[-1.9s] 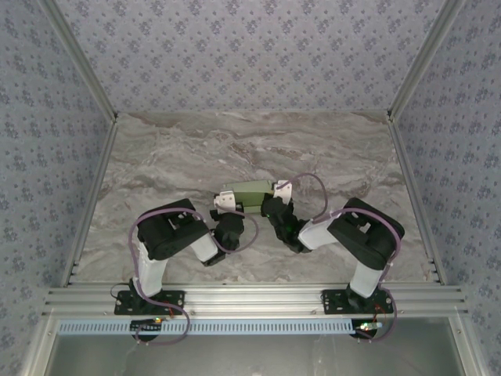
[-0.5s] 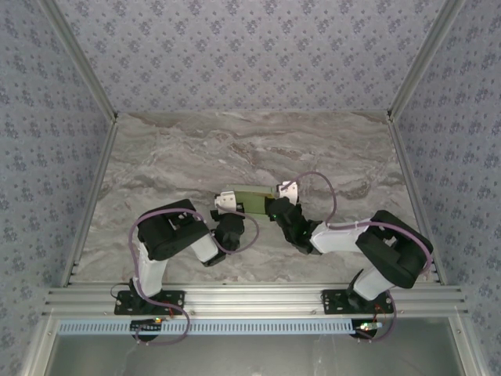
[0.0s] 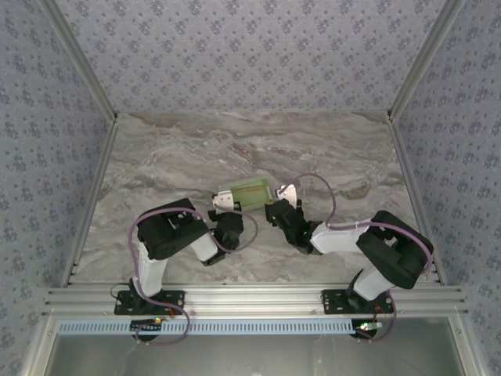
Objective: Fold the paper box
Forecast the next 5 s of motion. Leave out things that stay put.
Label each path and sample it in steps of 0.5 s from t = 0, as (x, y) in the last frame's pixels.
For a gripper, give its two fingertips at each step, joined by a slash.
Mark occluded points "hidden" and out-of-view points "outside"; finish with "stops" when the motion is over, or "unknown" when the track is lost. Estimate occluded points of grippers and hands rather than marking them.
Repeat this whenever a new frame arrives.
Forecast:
robot's left gripper: (221, 191)/(221, 191) (221, 191)/(221, 191) (221, 191)/(221, 191) (221, 191)/(221, 191) (221, 191)/(221, 191) (218, 196)/(222, 195) (215, 198)/(224, 197) (207, 206)/(220, 206) (197, 191)/(212, 191) (208, 195)/(222, 195) (212, 195)/(226, 195)
robot's right gripper: (272, 203)/(289, 201) (282, 186)/(300, 185) (270, 156)/(287, 155) (255, 170)/(271, 168) (258, 179)/(273, 178) (258, 182)/(273, 181) stops

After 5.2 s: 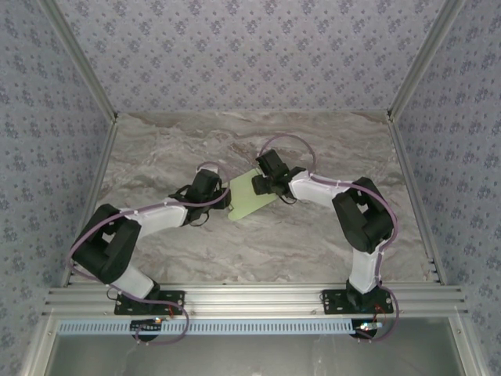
robot's left gripper: (212, 194)/(226, 194) (214, 176)/(230, 176) (224, 173)/(239, 175) (229, 180)/(243, 182) (228, 187)/(241, 189) (229, 187)/(241, 187) (231, 189)/(237, 189) (233, 187)/(238, 187) (237, 187)/(241, 186) (239, 188)/(244, 187) (240, 188)/(245, 187)
robot's right gripper: (259, 184)/(273, 180) (258, 183)/(273, 179) (262, 189)/(278, 185) (266, 213)/(281, 211) (266, 202)/(278, 204) (265, 199)/(271, 201) (268, 197)/(269, 198) (268, 194)/(268, 194) (268, 191)/(269, 191) stops

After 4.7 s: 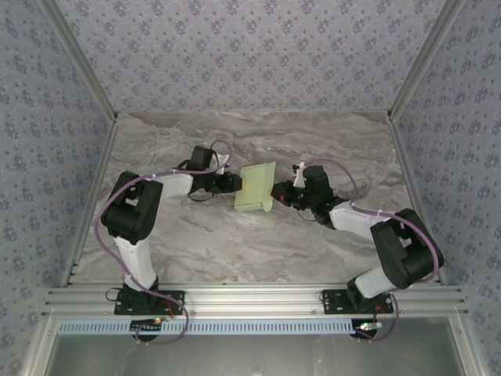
robot's left gripper: (239, 188)/(244, 187) (241, 188)/(246, 187) (245, 192)/(250, 191) (230, 192)/(240, 192) (234, 207)/(250, 217) (247, 193)/(264, 205) (250, 192)/(264, 202) (252, 190)/(262, 196) (243, 189)/(251, 194) (239, 187)/(244, 194) (241, 193)/(244, 200)
robot's right gripper: (269, 191)/(270, 191) (269, 189)/(270, 189) (266, 186)/(266, 186) (261, 185)/(262, 185) (259, 183)/(259, 184) (259, 183)/(259, 183) (259, 183)/(259, 183) (259, 182)/(260, 182) (267, 173)/(275, 177) (284, 168)/(294, 165) (290, 183)/(297, 175)

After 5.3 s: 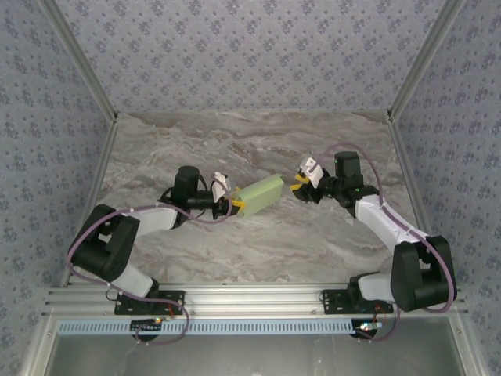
robot's right gripper: (291, 187)/(296, 178) (288, 186)/(292, 178) (284, 184)/(286, 179) (282, 180)/(282, 179) (283, 183)/(283, 183) (280, 186)/(281, 186) (283, 188)/(283, 187) stops

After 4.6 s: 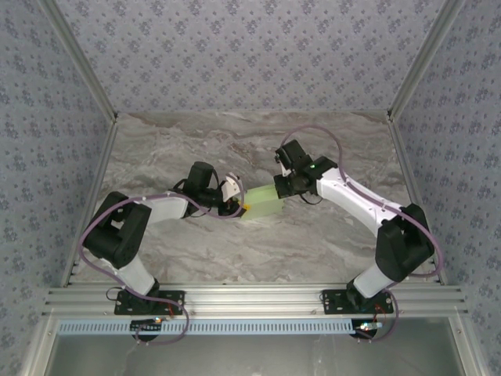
robot's left gripper: (247, 198)/(249, 207) (248, 198)/(250, 207) (246, 195)/(250, 208) (242, 188)/(248, 202) (232, 189)/(241, 197) (234, 193)/(238, 196) (235, 189)/(235, 189) stops

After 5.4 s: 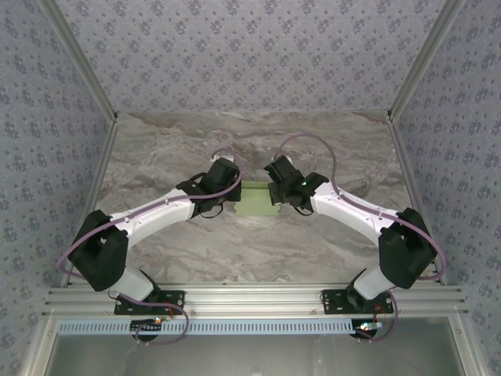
light green paper box: (257, 198) (257, 198) (255, 204) (254, 209) stops
robot's left gripper: (234, 186)/(234, 186) (235, 185)/(235, 185) (232, 188)/(232, 188) (229, 196)/(230, 196) (226, 196)/(230, 196) (217, 199)/(229, 200) (210, 193)/(227, 191) (224, 201)/(237, 199) (231, 204)/(239, 203) stops
robot's right gripper: (281, 189)/(281, 189) (281, 190)/(281, 190) (279, 190)/(279, 190) (278, 197)/(278, 196) (277, 196)/(278, 196) (277, 199)/(277, 199) (277, 200)/(278, 200) (279, 201)/(279, 201) (277, 205)/(285, 203) (274, 210)/(287, 205) (279, 196)/(293, 194)

